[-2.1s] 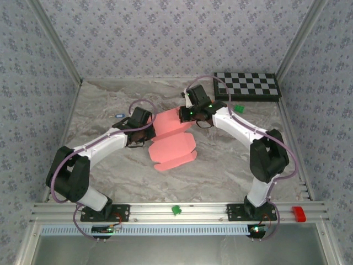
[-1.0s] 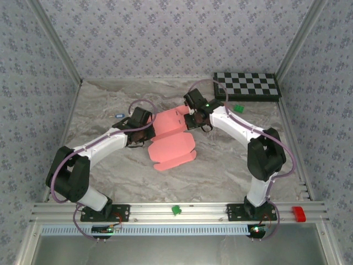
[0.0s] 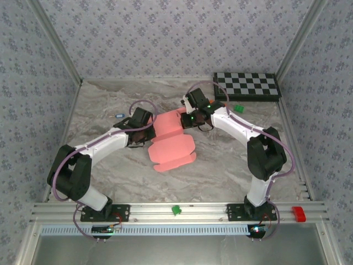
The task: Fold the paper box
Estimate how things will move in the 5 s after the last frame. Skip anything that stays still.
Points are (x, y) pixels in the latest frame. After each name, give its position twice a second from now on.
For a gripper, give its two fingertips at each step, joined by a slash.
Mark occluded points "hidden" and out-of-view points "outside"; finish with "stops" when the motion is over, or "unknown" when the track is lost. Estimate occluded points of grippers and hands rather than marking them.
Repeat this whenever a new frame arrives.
robot's left gripper: (150, 134)/(150, 134) (150, 134)/(150, 133) (150, 134)/(150, 133) (152, 129)/(152, 129) (153, 128)/(153, 127) stops
robot's right gripper: (184, 123)/(184, 123) (179, 124)/(180, 124) (185, 115)/(190, 114) (204, 112)/(210, 112) (202, 112)/(207, 112) (195, 115)/(200, 114) (189, 120)/(193, 118) (183, 123)/(189, 121) (182, 122)/(188, 120) (184, 121)/(188, 119) (185, 120)/(189, 119)

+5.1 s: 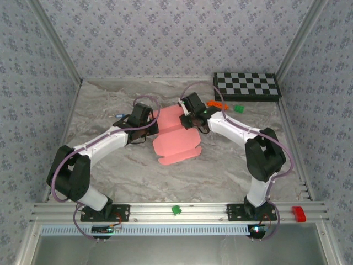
pink paper box: (175, 135) (176, 136) (177, 135) (178, 135) (178, 135) (176, 136) (176, 136) (176, 133) (177, 127) (178, 121) (178, 123)
robot's right gripper: (185, 120)/(189, 118) (187, 120)/(190, 119) (189, 119)/(192, 118) (189, 119)/(191, 118) (189, 119)/(192, 118) (186, 120)/(191, 118) (182, 120)/(193, 115) (186, 115)/(199, 111) (205, 125)/(217, 126) (200, 134)/(208, 137) (195, 131)/(201, 133)

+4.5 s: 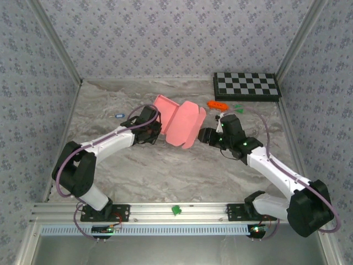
pink paper box: (178, 121) (178, 123) (178, 124) (180, 127) (183, 130) (186, 132) (188, 133) (186, 133) (184, 133) (180, 133) (179, 135)
robot's left gripper: (157, 131)/(158, 130) (157, 133)/(157, 132) (157, 135)/(157, 134) (156, 141)/(160, 132) (152, 139)/(160, 129) (142, 129)/(149, 126) (153, 142)/(153, 142) (162, 147)/(162, 147) (161, 145)/(161, 145) (149, 145)/(151, 144) (143, 146)/(146, 145)
robot's right gripper: (200, 134)/(208, 137) (195, 131)/(200, 133) (196, 132)/(197, 132) (200, 132)/(200, 132) (203, 131)/(204, 131) (206, 130)/(206, 130) (207, 126)/(208, 126) (203, 122)/(203, 122) (197, 117)/(197, 117) (186, 112)/(186, 111) (179, 116)/(179, 111)

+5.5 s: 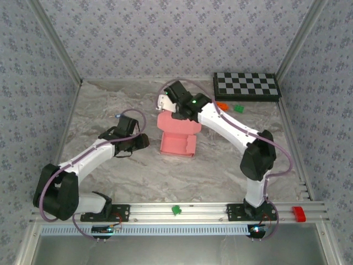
robot's left gripper: (137, 144)/(145, 142) (144, 120)/(154, 120) (156, 115)/(162, 115) (161, 115)/(163, 115) (158, 121)/(158, 121) (152, 123)/(152, 123) stops
robot's right gripper: (179, 111)/(182, 100) (205, 119)/(215, 113) (214, 135)/(225, 135) (213, 135)/(225, 134) (212, 135)/(223, 135) (203, 137)/(213, 138) (193, 135)/(201, 136) (189, 133)/(197, 134) (186, 133)/(194, 133) (187, 133)/(193, 133) (189, 136)/(194, 136)

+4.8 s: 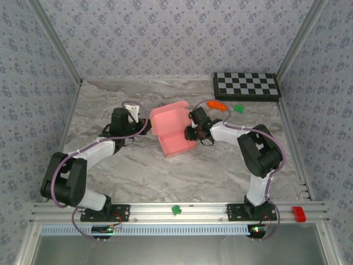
robot's right gripper: (188, 135)/(194, 134) (190, 135)/(194, 135) (191, 135)/(193, 135) (192, 136)/(194, 136) (192, 137)/(194, 136) (191, 136)/(197, 135) (190, 136)/(197, 135) (194, 140)/(199, 139) (196, 142)/(199, 141) stops

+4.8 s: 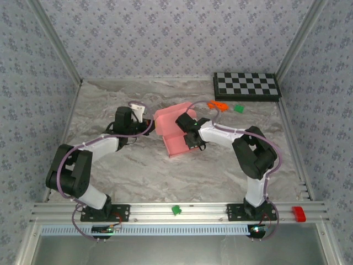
robot's left gripper: (155, 122)/(155, 122) (156, 122)/(156, 122) (157, 122)/(157, 122) (156, 121)/(159, 122) (152, 117)/(158, 119) (128, 112)/(136, 112) (114, 113)/(120, 111) (112, 115)/(117, 113) (112, 114)/(116, 112) (113, 116)/(115, 115) (112, 118)/(112, 118)
robot's right gripper: (197, 142)/(199, 142) (198, 142)/(200, 141) (197, 143)/(201, 142) (195, 142)/(203, 140) (197, 142)/(208, 140) (210, 137)/(221, 137) (216, 139)/(226, 140) stops

